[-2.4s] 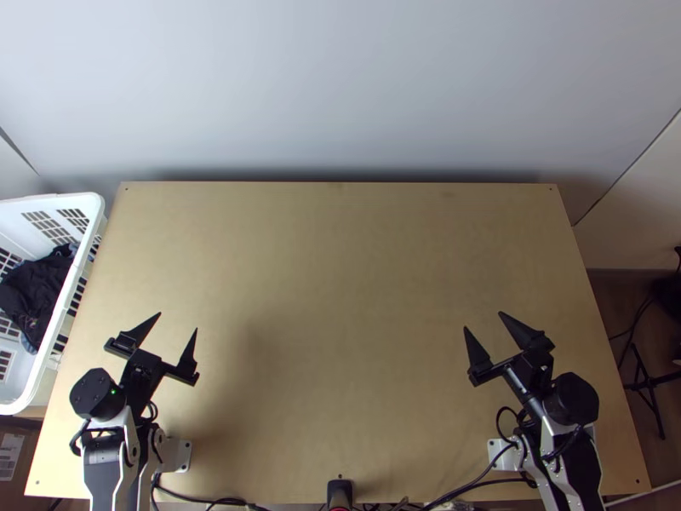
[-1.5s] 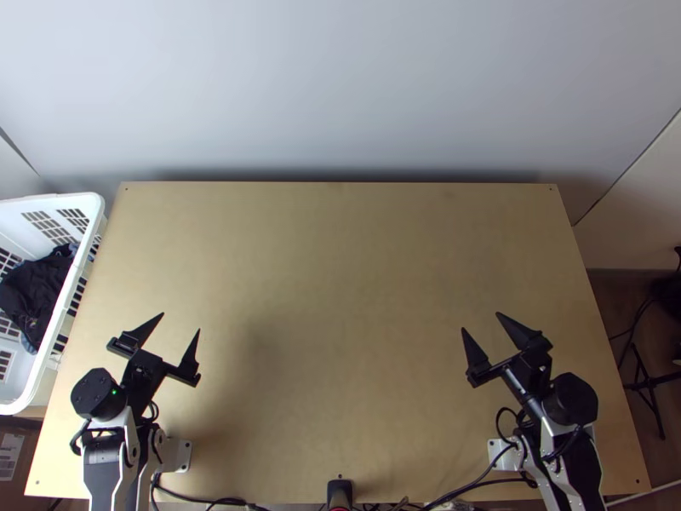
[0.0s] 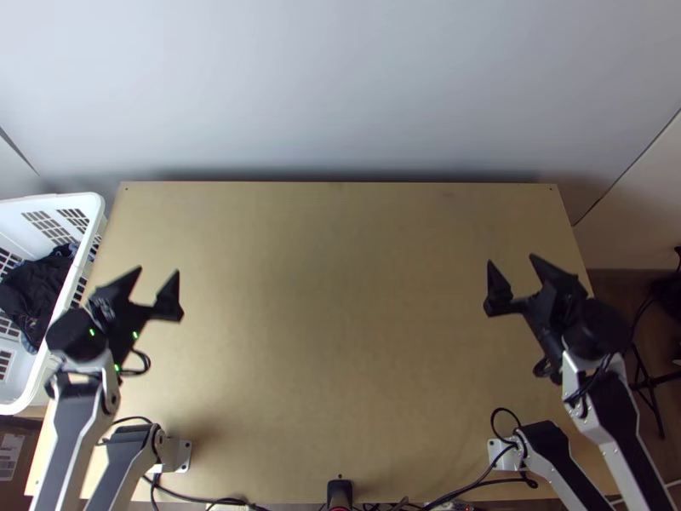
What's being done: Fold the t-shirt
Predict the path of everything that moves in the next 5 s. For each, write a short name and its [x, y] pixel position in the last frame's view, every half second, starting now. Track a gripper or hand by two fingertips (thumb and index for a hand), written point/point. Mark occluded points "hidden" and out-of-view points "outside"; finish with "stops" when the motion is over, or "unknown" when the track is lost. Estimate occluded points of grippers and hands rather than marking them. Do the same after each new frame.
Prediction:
black t-shirt: [34, 292] hidden hidden [34, 292] [34, 292] [34, 292] [34, 292] [34, 292] [34, 292] [32, 290] [30, 262]
robot's left gripper: [143, 266]/[182, 271] [125, 181]/[166, 180] [155, 136]/[195, 133] [118, 154]/[157, 146] [10, 207]/[49, 192] outside/[18, 254] outside/[15, 278] outside/[28, 276] [11, 288]/[16, 286] outside outside
robot's right gripper: [484, 260]/[529, 253] [482, 183]/[530, 177] [470, 140]/[516, 137] [450, 135]/[494, 133] [400, 169]/[442, 163] [382, 213]/[422, 203] [385, 230]/[424, 218] [391, 235]/[430, 223] [400, 232]/[439, 221] [402, 229]/[441, 219] [408, 234]/[447, 224]

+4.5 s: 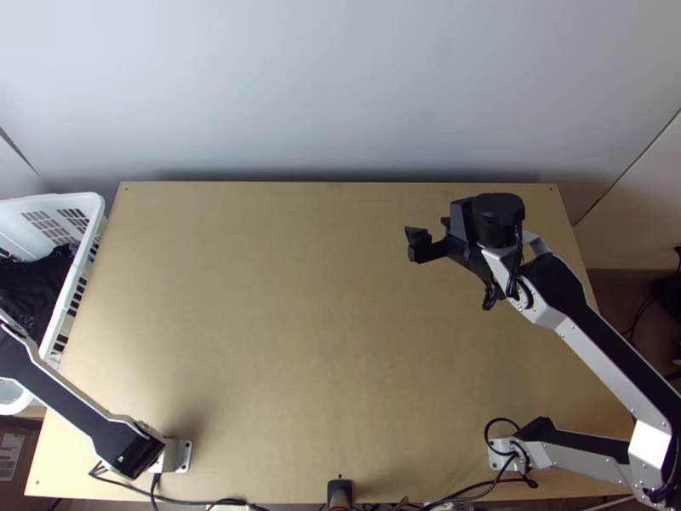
black t-shirt: [32, 290] [30, 262] [51, 197] [72, 133] [226, 194] [277, 266] [281, 269] stops
robot's left gripper: outside outside [10, 109]/[10, 109] [31, 21]/[31, 21] [234, 39]/[234, 39] [393, 181]/[393, 181] [424, 259]/[424, 259] [376, 232]/[376, 232] [345, 226]/[350, 229] [336, 215]/[363, 229] [309, 215]/[341, 228]
robot's right gripper: [402, 229]/[441, 219] [408, 234]/[447, 224] [425, 244]/[465, 235] [443, 270]/[480, 266] [449, 290]/[484, 289] [478, 288]/[511, 293] [486, 291]/[517, 297] [481, 294]/[511, 298] [459, 288]/[489, 290] [436, 266]/[464, 268] [414, 254]/[441, 256]

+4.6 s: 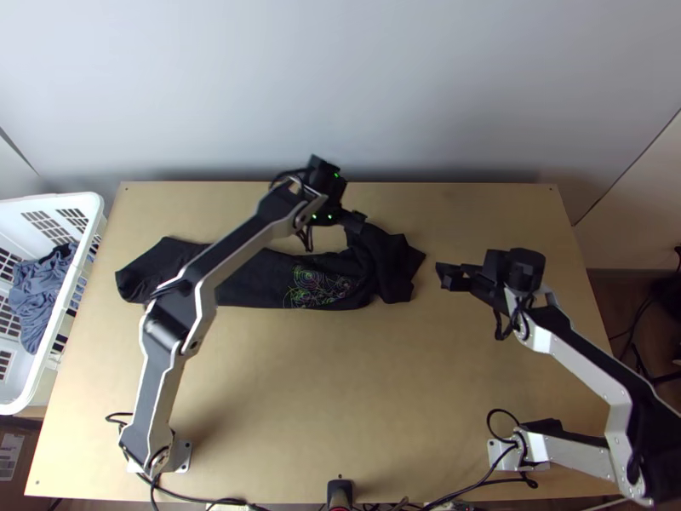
black t-shirt: [281, 271] [281, 271] [281, 271] [281, 271] [281, 271] [282, 269] [283, 266] [285, 263] [294, 253] [296, 250] [299, 250]
robot's left gripper: [334, 210]/[363, 223] [299, 217]/[332, 230] [258, 233]/[293, 244] [238, 247]/[274, 257] [232, 252]/[267, 263] [227, 254]/[262, 264] [221, 256]/[257, 266] [225, 281]/[260, 293] [241, 303]/[272, 321] [254, 273]/[281, 296] [274, 279]/[295, 307]
robot's right gripper: [432, 263]/[460, 265] [409, 252]/[436, 253] [393, 255]/[419, 254] [402, 250]/[429, 249] [399, 256]/[426, 254] [399, 264]/[421, 260] [406, 257]/[406, 257] [418, 204]/[418, 204] [423, 162]/[423, 162] [420, 163]/[420, 163] [424, 168]/[424, 167]

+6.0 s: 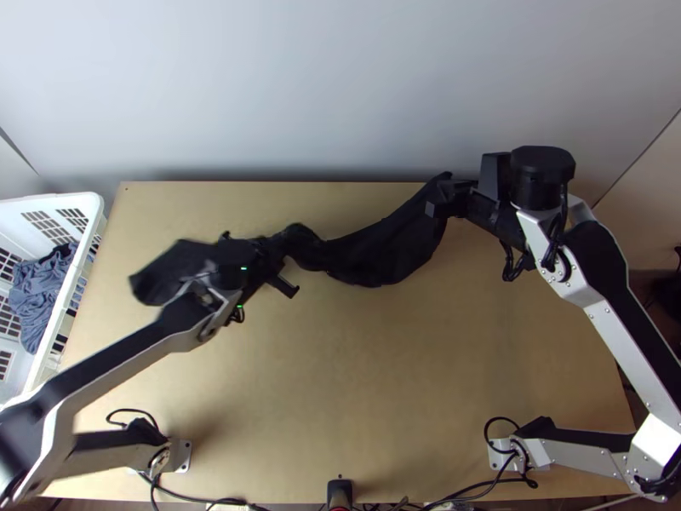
black t-shirt: [309, 251] [335, 285] [336, 304] [336, 322] [336, 326] [336, 327] [337, 327] [339, 325] [337, 316] [311, 299] [323, 312]
robot's left gripper: [286, 242]/[286, 242] [270, 256]/[270, 256] [285, 247]/[295, 251] [272, 254]/[285, 254] [282, 336]/[303, 356] [295, 361]/[315, 395] [321, 383]/[339, 419] [326, 396]/[329, 402] [296, 310]/[297, 310] [188, 250]/[188, 250] [183, 306]/[200, 289]
robot's right gripper: [437, 181]/[438, 181] [459, 183]/[459, 183] [455, 195]/[455, 195] [460, 202]/[460, 202] [464, 204]/[465, 204] [465, 213]/[465, 213] [469, 217]/[469, 217] [474, 216]/[474, 216] [471, 213]/[471, 213] [464, 212]/[464, 212] [459, 217]/[459, 217]

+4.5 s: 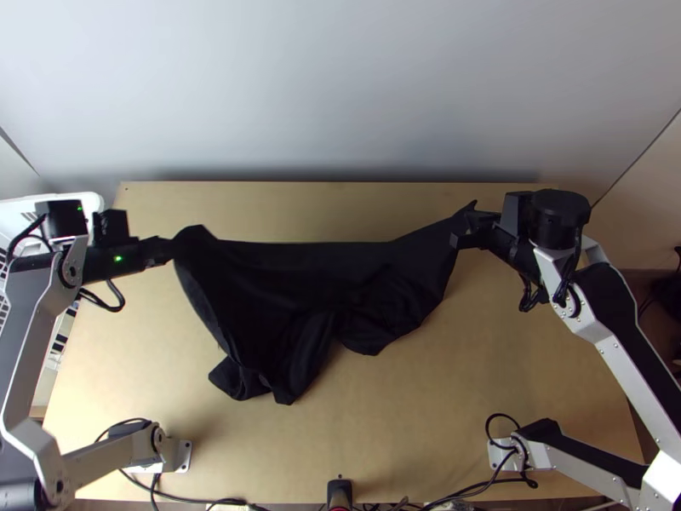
black t-shirt: [311, 299] [323, 312] [323, 312] [323, 311] [323, 311] [323, 311] [323, 310] [321, 300] [322, 267] [330, 250] [338, 279]
robot's left gripper: [188, 250]/[188, 250] [183, 306]/[200, 289] [192, 283]/[218, 280] [198, 266]/[228, 277] [206, 282]/[234, 294] [208, 278]/[228, 286] [215, 287]/[215, 287] [194, 248]/[194, 248] [147, 193]/[147, 193] [49, 146]/[49, 146] outside
robot's right gripper: [464, 212]/[464, 212] [459, 217]/[459, 217] [457, 218]/[458, 218] [459, 215]/[460, 215] [456, 209]/[456, 209] [456, 210]/[456, 210] [454, 212]/[454, 212] [459, 205]/[459, 205] [507, 156]/[507, 156] outside outside

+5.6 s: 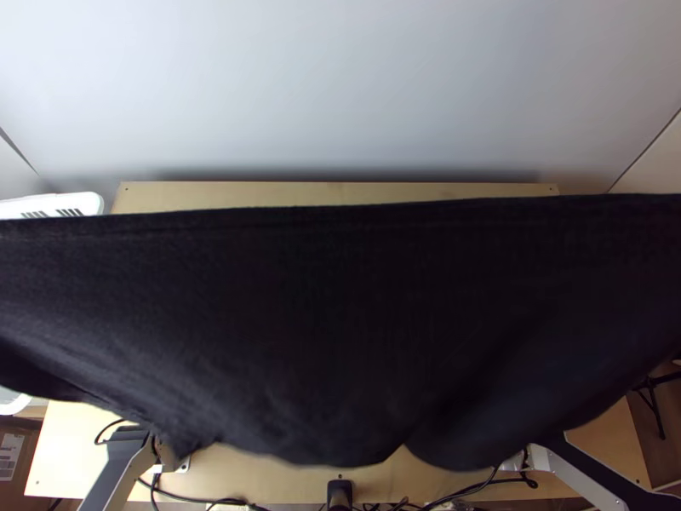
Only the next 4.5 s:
black t-shirt: [347, 314] [335, 310] [330, 311] [327, 311] [338, 290] [336, 255] [336, 268] [336, 280] [336, 287] [336, 290]
hand on the right: outside outside outside outside [431, 509]/[443, 497] [427, 498]/[439, 481] outside outside outside outside
robot's left gripper: outside outside [68, 188]/[68, 188] [149, 173]/[149, 173] [186, 150]/[186, 150] [196, 131]/[196, 131] [199, 165]/[199, 165] [196, 188]/[196, 188] [193, 208]/[193, 208] [192, 230]/[192, 230]
robot's right gripper: outside outside [612, 125]/[612, 125] [499, 135]/[499, 135] [483, 104]/[483, 104] [468, 92]/[468, 92] [463, 131]/[463, 131] [460, 189]/[460, 189] [462, 226]/[462, 226] [455, 267]/[455, 266]

